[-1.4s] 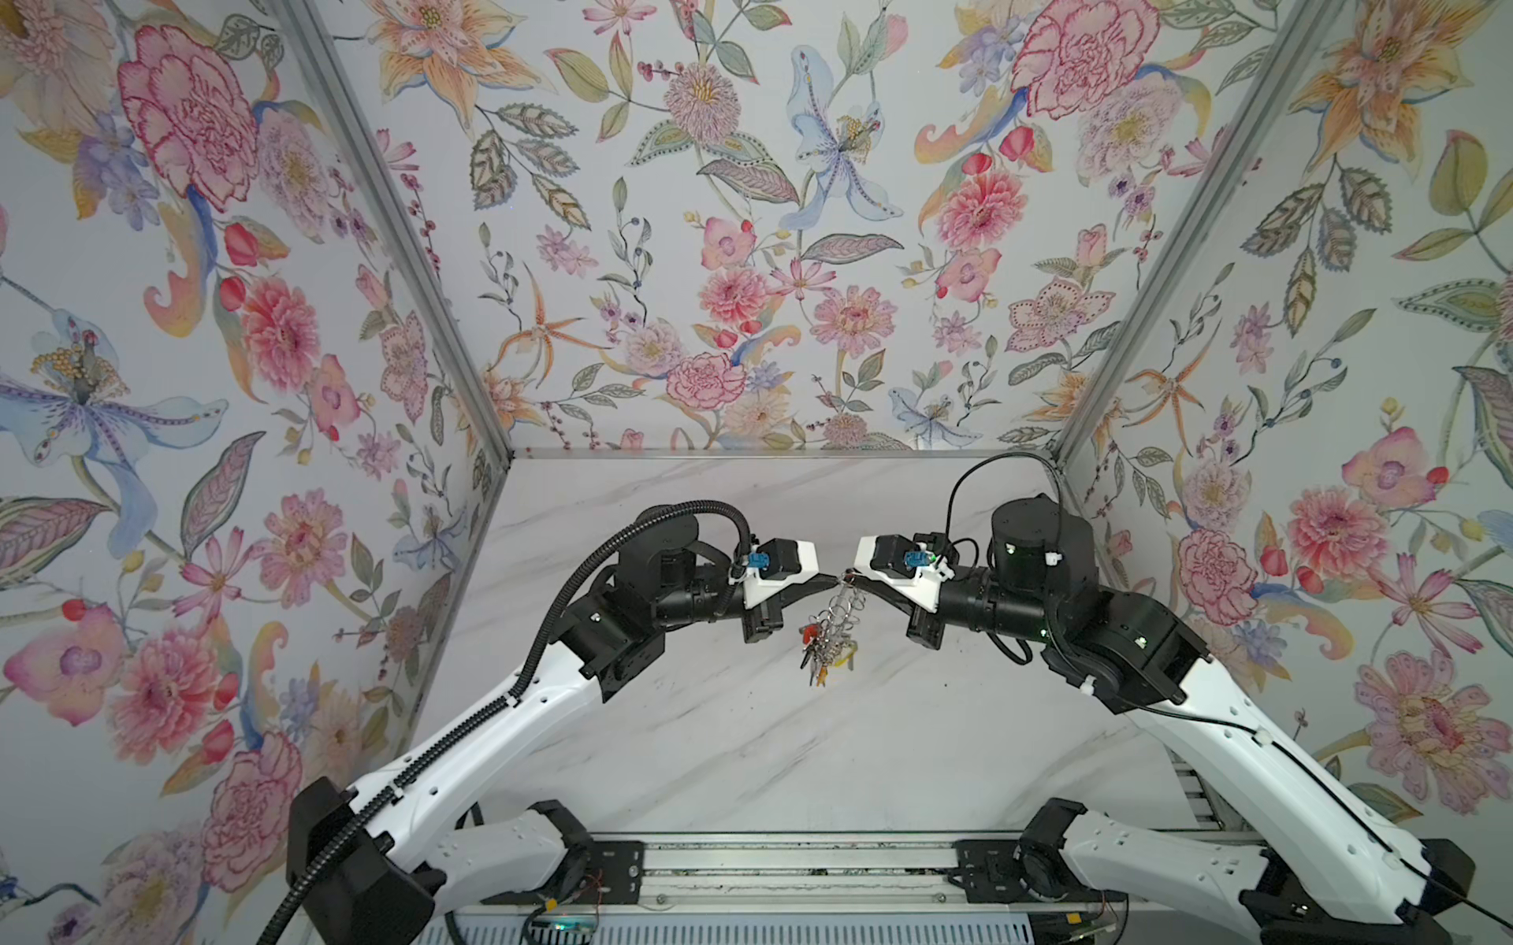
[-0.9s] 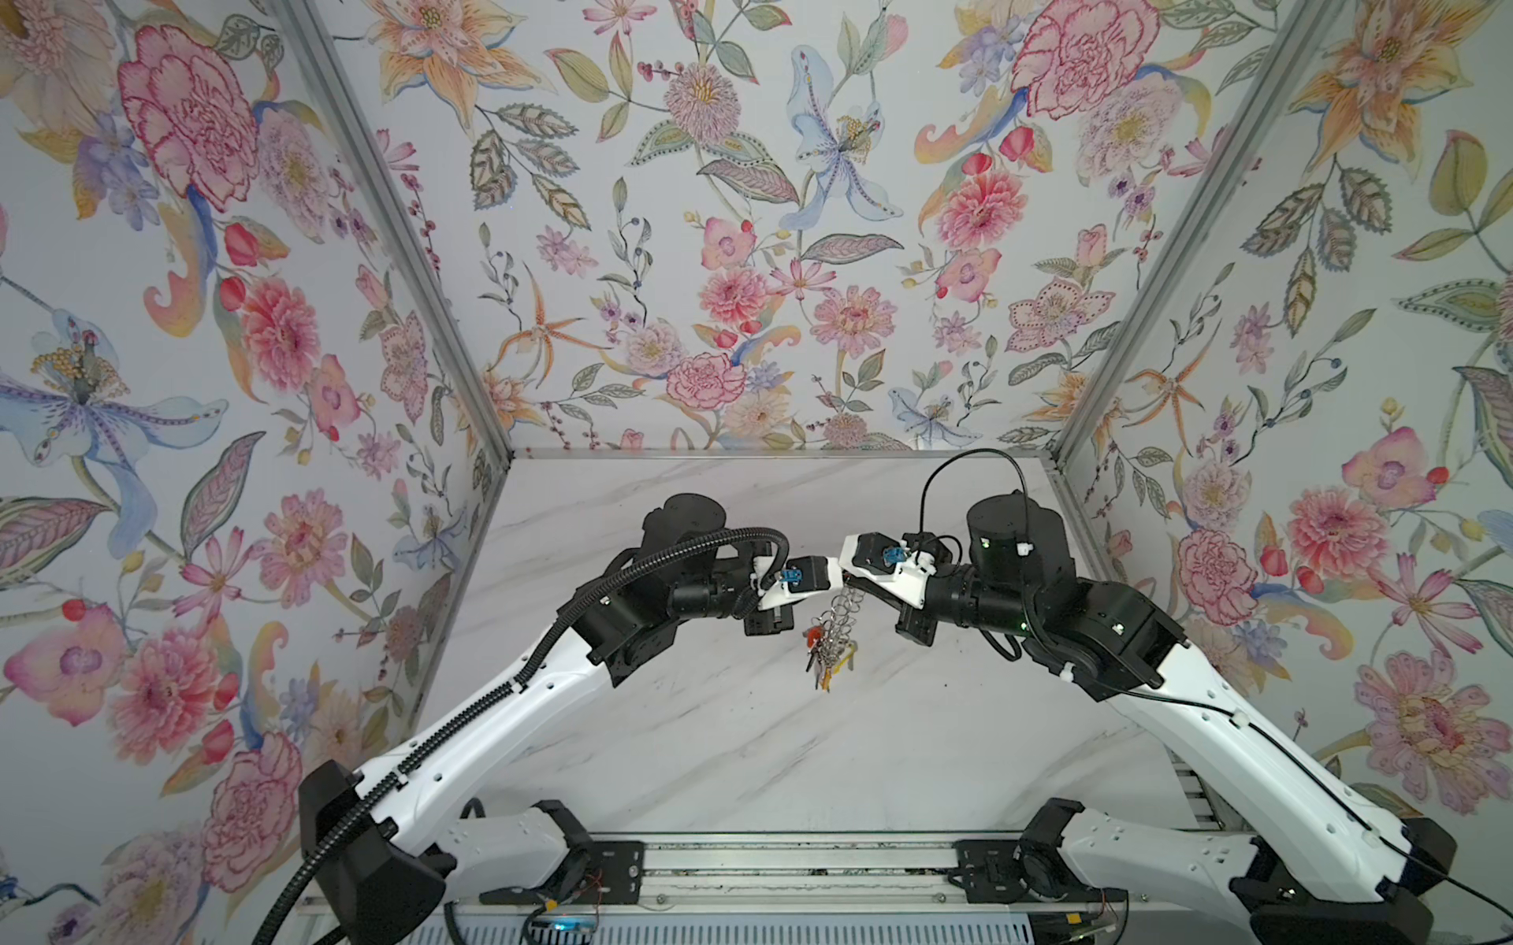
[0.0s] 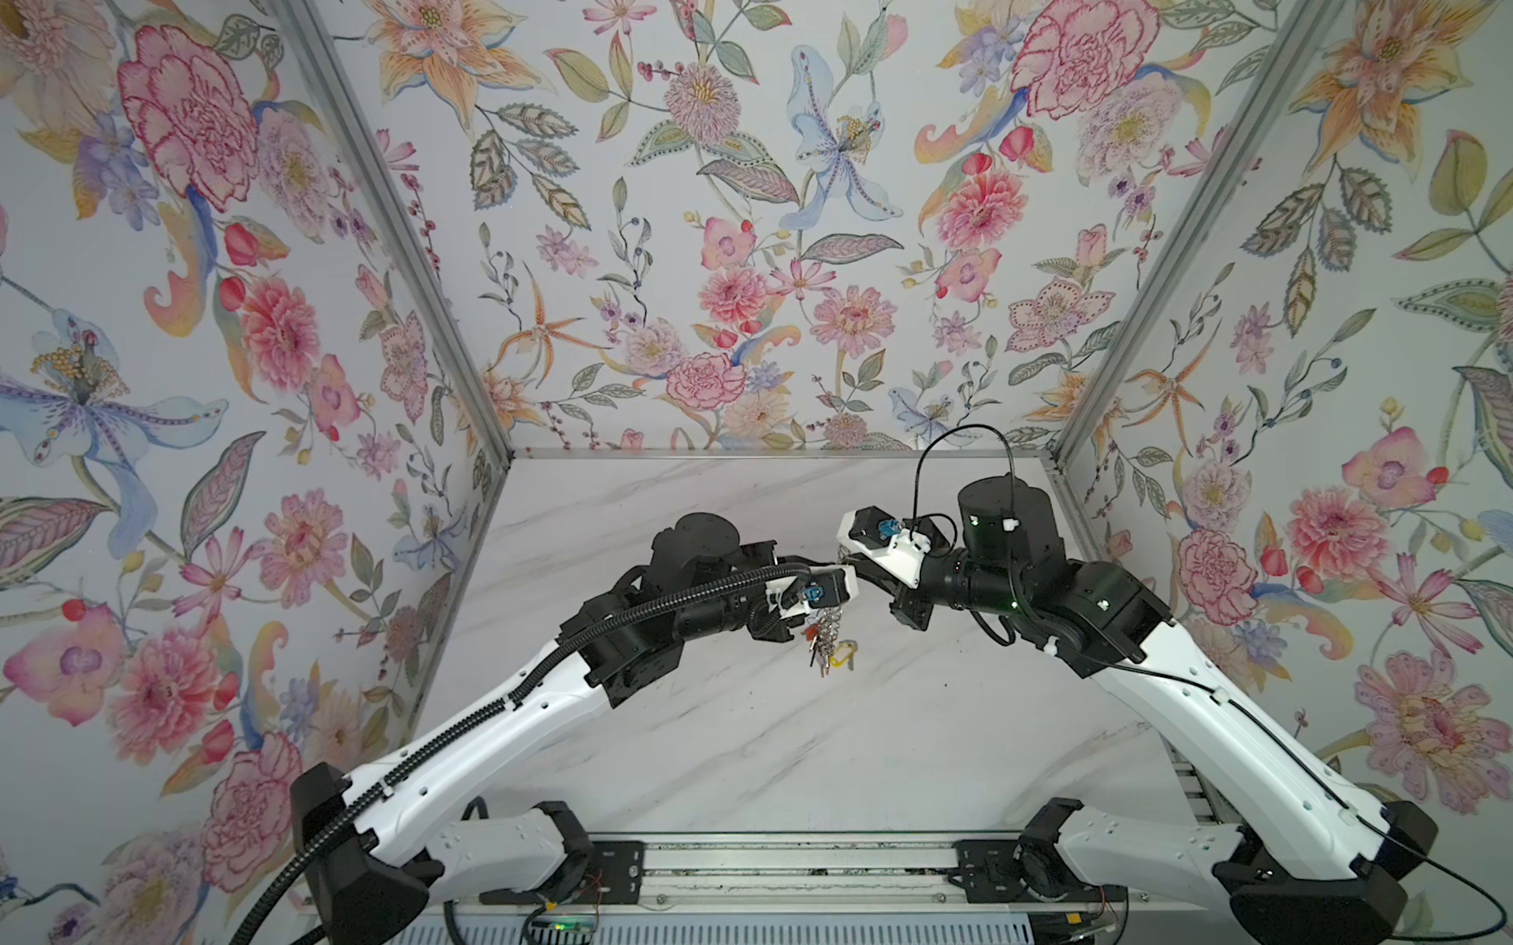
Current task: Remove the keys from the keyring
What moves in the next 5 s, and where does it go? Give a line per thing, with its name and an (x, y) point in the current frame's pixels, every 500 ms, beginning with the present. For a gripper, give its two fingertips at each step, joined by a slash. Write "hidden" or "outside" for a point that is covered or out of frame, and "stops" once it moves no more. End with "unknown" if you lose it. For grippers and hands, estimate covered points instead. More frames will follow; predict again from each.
large metal keyring with keys: (830, 605) (828, 601) (829, 602) (831, 605) (833, 607) (834, 608) (830, 611) (826, 614) (825, 617) (813, 640) (809, 640)
robot's left gripper: (834, 568)/(837, 583) (801, 541)/(819, 584) (818, 596)/(833, 626) (818, 568)/(833, 589) (818, 563)/(828, 575) (812, 551)/(822, 563) (788, 546)/(801, 564) (807, 544)/(817, 569) (804, 557)/(813, 582) (796, 572)/(805, 596) (805, 586)/(811, 609)
robot's right gripper: (842, 566)/(843, 565) (844, 560)/(844, 559) (832, 564)/(833, 563) (826, 568)/(826, 567) (828, 567)/(829, 566) (826, 570)/(827, 569) (832, 573)/(833, 572) (833, 580)/(834, 579) (835, 584)/(835, 583) (826, 603)/(827, 602) (823, 603)/(824, 602)

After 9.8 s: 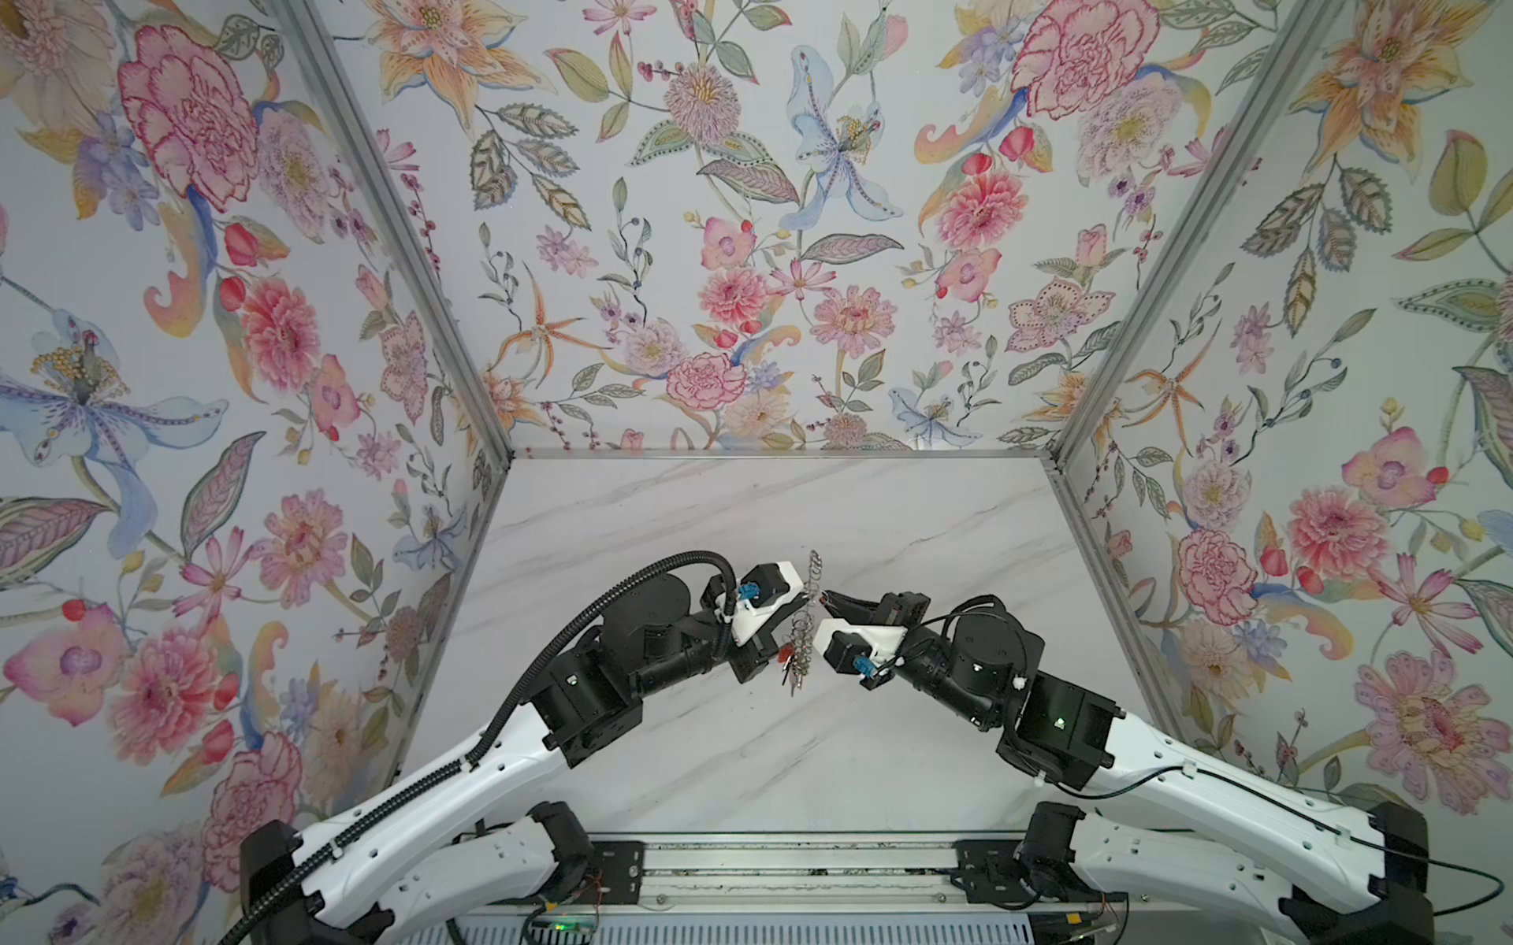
robot's left gripper: (804, 597)/(804, 597) (807, 595)/(807, 596) (806, 593)/(806, 593) (804, 590)/(804, 590) (804, 590)/(804, 590) (809, 597)/(809, 597) (816, 613)/(816, 613) (820, 620)/(821, 622) (802, 593)/(811, 616) (784, 588)/(800, 620) (783, 612)/(797, 639)

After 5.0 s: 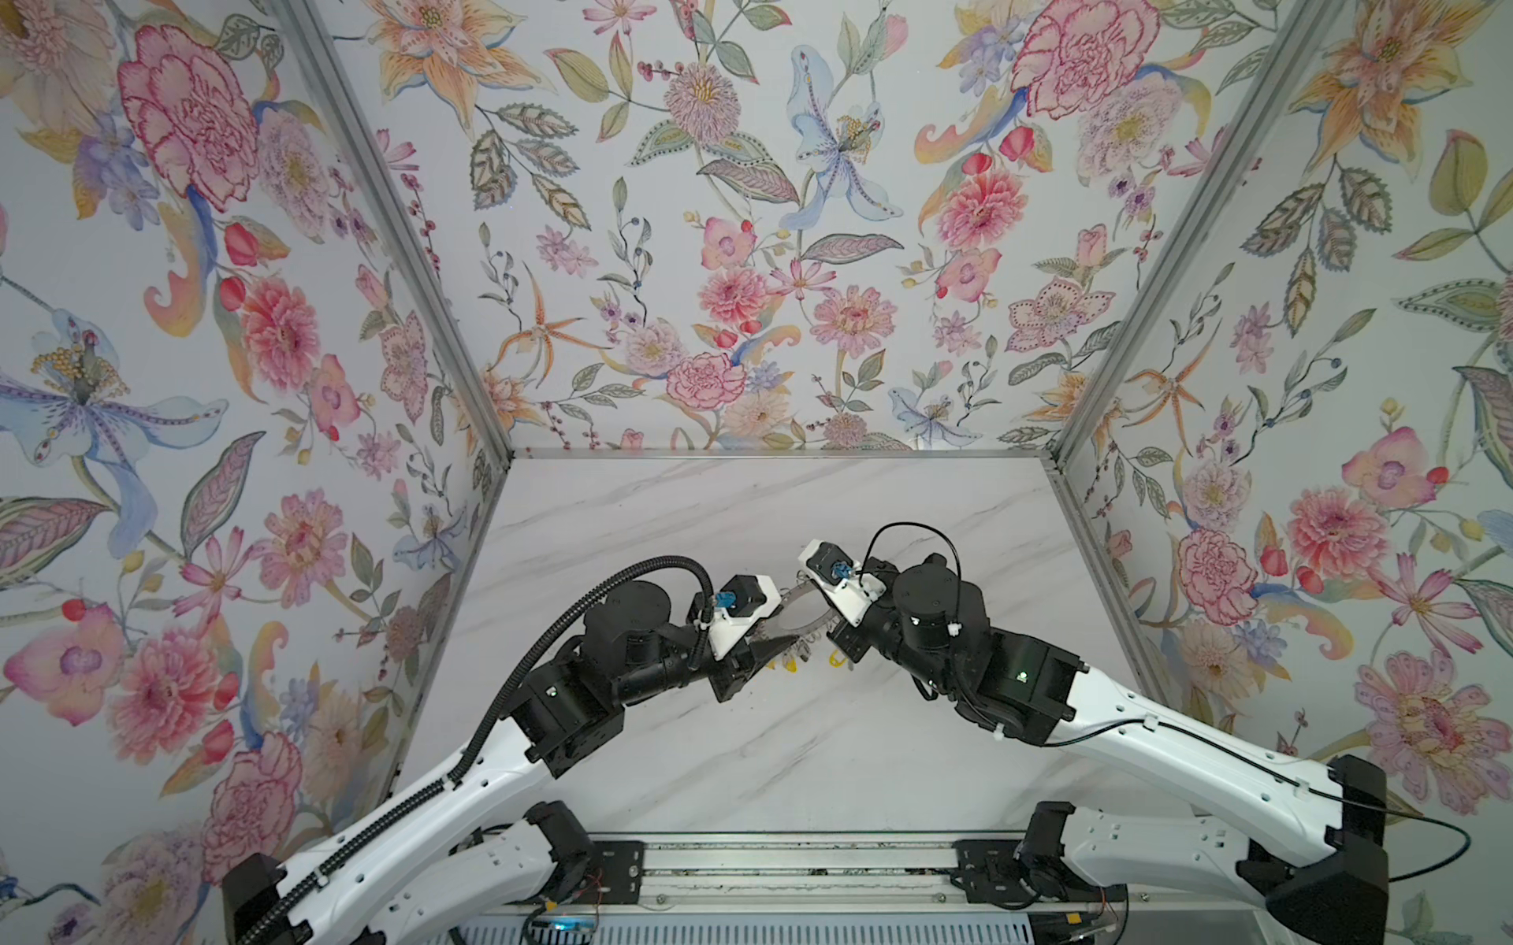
large metal keyring with keys: (797, 619) (809, 619) (813, 619) (813, 617) (808, 616) (802, 615) (808, 610) (811, 596) (808, 590) (818, 597) (827, 605)
robot's left gripper: (785, 612)/(798, 639) (796, 594)/(808, 613) (801, 584)/(810, 597) (806, 578)/(811, 585) (809, 579)/(809, 579) (800, 584)/(802, 586) (791, 578)/(801, 596) (785, 561)/(800, 584) (770, 575)/(790, 606) (798, 638)/(812, 667) (829, 636)/(843, 659)

